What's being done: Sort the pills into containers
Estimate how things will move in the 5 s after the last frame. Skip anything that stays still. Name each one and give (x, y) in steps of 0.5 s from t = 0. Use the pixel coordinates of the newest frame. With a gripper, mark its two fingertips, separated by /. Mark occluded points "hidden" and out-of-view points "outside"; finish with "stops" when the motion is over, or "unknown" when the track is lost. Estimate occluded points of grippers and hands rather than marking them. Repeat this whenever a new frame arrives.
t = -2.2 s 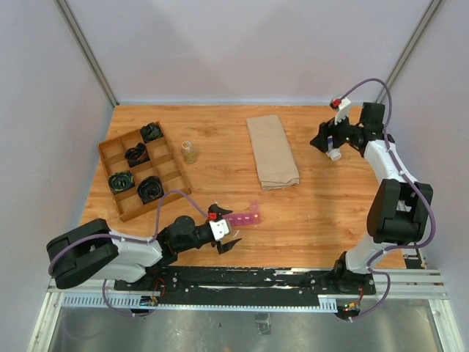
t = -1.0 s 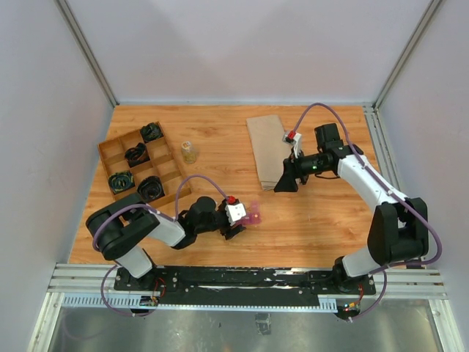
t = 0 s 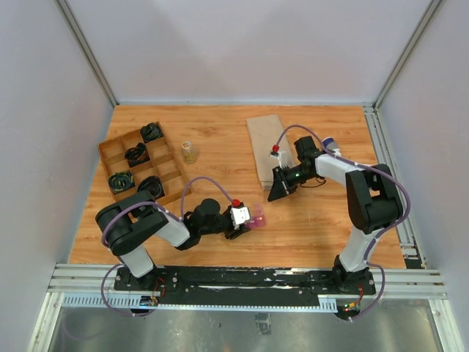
robot's left gripper: (248, 218)/(251, 229) (252, 221)/(254, 232) (253, 222)/(255, 233) (253, 222)/(256, 233) (254, 221)/(257, 233) (254, 221)/(257, 232) (255, 221)/(257, 232) (255, 221)/(257, 232) (254, 215)/(260, 234) (243, 184)/(254, 207) (227, 156)/(234, 180)
robot's right gripper: (268, 200)/(269, 199) (267, 205)/(268, 204) (263, 207)/(263, 207) (263, 213)/(263, 213) (267, 222)/(268, 221) (267, 223)/(267, 222) (268, 223)/(268, 222) (267, 222)/(268, 221) (271, 210)/(271, 207) (286, 198)/(293, 172) (304, 160)/(325, 127)

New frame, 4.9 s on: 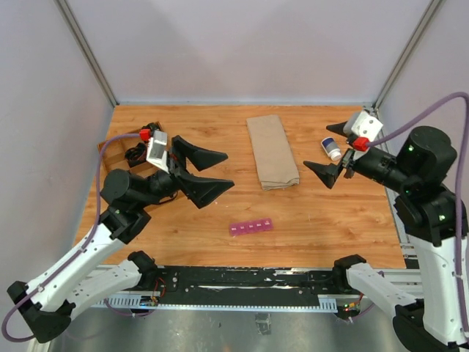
robot's left gripper: (227, 156)/(233, 180) (210, 153)/(222, 170) (205, 155)/(219, 171) (205, 156)/(220, 171) (207, 165)/(221, 180) (208, 168)/(222, 184) (220, 187)/(231, 210) (229, 216)/(237, 243) (234, 215)/(241, 237) (242, 218)/(246, 236) (244, 221)/(247, 236)
robot's right gripper: (304, 159)/(326, 126) (307, 164)/(330, 132) (309, 165)/(333, 134) (309, 160)/(333, 132) (309, 161)/(332, 133) (306, 162)/(327, 135) (295, 199)/(301, 166) (282, 230)/(273, 201) (269, 231)/(262, 208) (266, 231)/(259, 209) (266, 232)/(259, 211)

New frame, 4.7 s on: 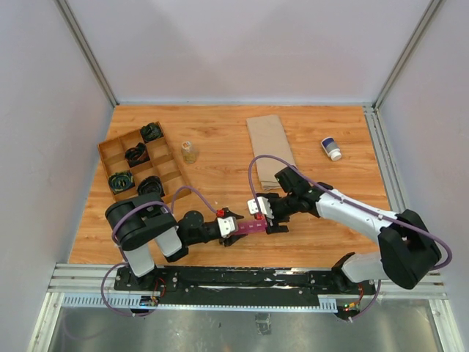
pink pill organizer: (248, 227) (246, 228) (245, 228) (245, 228) (245, 228) (247, 228) (251, 228) (255, 227) stops
robot's left gripper: (244, 218)/(248, 234) (244, 222)/(247, 236) (243, 223)/(246, 235) (243, 224)/(246, 235) (243, 224)/(246, 235) (245, 224)/(247, 235) (246, 224)/(248, 235) (247, 224)/(249, 235) (248, 223)/(250, 234) (247, 220)/(251, 233) (243, 199)/(254, 217)
robot's right gripper: (266, 231)/(260, 210) (264, 235)/(258, 214) (264, 236)/(258, 216) (262, 233)/(258, 217) (260, 231)/(258, 220) (261, 230)/(259, 219) (261, 228)/(260, 212) (260, 212)/(262, 198) (263, 211)/(266, 199) (264, 214)/(267, 190) (273, 208)/(276, 180)

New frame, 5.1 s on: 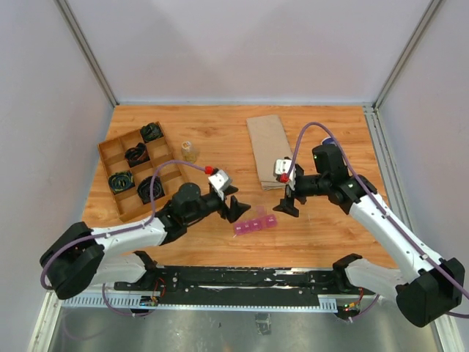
clear jar of yellow pills: (188, 152) (188, 152) (189, 152) (189, 153) (191, 154) (194, 154) (218, 172) (247, 195) (255, 196) (261, 197) (262, 199)
robot's left gripper: (238, 190)/(250, 205) (204, 146)/(221, 146) (179, 135)/(202, 132) (181, 146)/(197, 145) (183, 150)/(197, 149) (186, 150)/(199, 150) (215, 163)/(225, 167) (246, 191)/(253, 202) (253, 192)/(261, 202) stops
robot's right gripper: (274, 208)/(277, 180) (267, 194)/(270, 166) (270, 205)/(273, 180) (270, 205)/(273, 180) (270, 204)/(273, 180) (271, 204)/(274, 179) (273, 212)/(271, 183) (270, 218)/(267, 188) (265, 223)/(260, 193) (261, 221)/(258, 192) (261, 217)/(258, 195)

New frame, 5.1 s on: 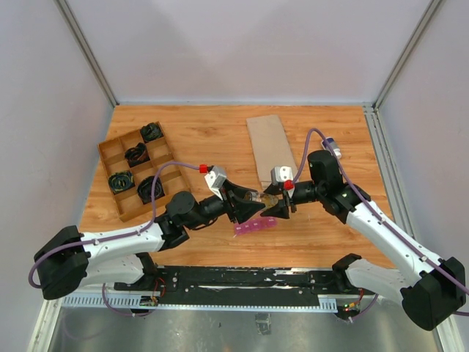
clear jar of yellow pills: (262, 199) (261, 203) (262, 208) (263, 209) (263, 210) (263, 211) (264, 210) (264, 203) (263, 200) (263, 201) (264, 206)
robot's left gripper: (258, 193)/(264, 203) (245, 189)/(253, 209) (246, 196)/(253, 223) (256, 200)/(259, 217) (255, 202)/(258, 220) (255, 203)/(258, 220) (256, 204)/(258, 216) (253, 198)/(257, 203) (251, 195)/(260, 198) (239, 196)/(252, 213) (240, 200)/(247, 232)
robot's right gripper: (260, 213)/(259, 197) (260, 216)/(258, 201) (262, 221)/(259, 206) (263, 222)/(259, 207) (264, 223)/(260, 208) (264, 224)/(259, 208) (264, 224)/(260, 209) (263, 217)/(261, 203) (263, 213)/(262, 199) (264, 214)/(262, 199) (265, 219)/(262, 204)

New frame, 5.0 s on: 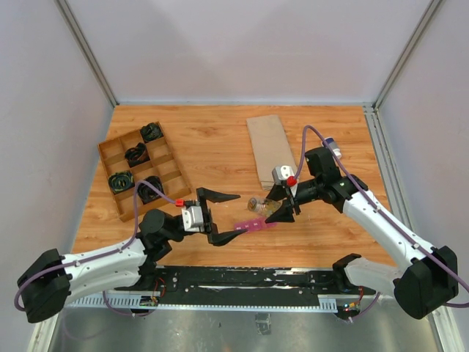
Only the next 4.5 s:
clear jar of yellow pills: (264, 206) (265, 208) (265, 208) (265, 208) (265, 208) (265, 203) (266, 195) (266, 192) (266, 193) (265, 197)
robot's left gripper: (240, 197)/(247, 228) (249, 195)/(253, 220) (253, 196)/(256, 217) (254, 198)/(257, 214) (256, 198)/(258, 213) (256, 197)/(258, 207) (256, 188)/(261, 191) (254, 186)/(264, 188) (249, 185)/(262, 189) (242, 194)/(251, 214)
robot's right gripper: (265, 219)/(262, 205) (266, 221)/(262, 206) (266, 221)/(262, 206) (266, 221)/(262, 206) (266, 221)/(262, 206) (265, 218)/(263, 204) (265, 209)/(265, 195) stops

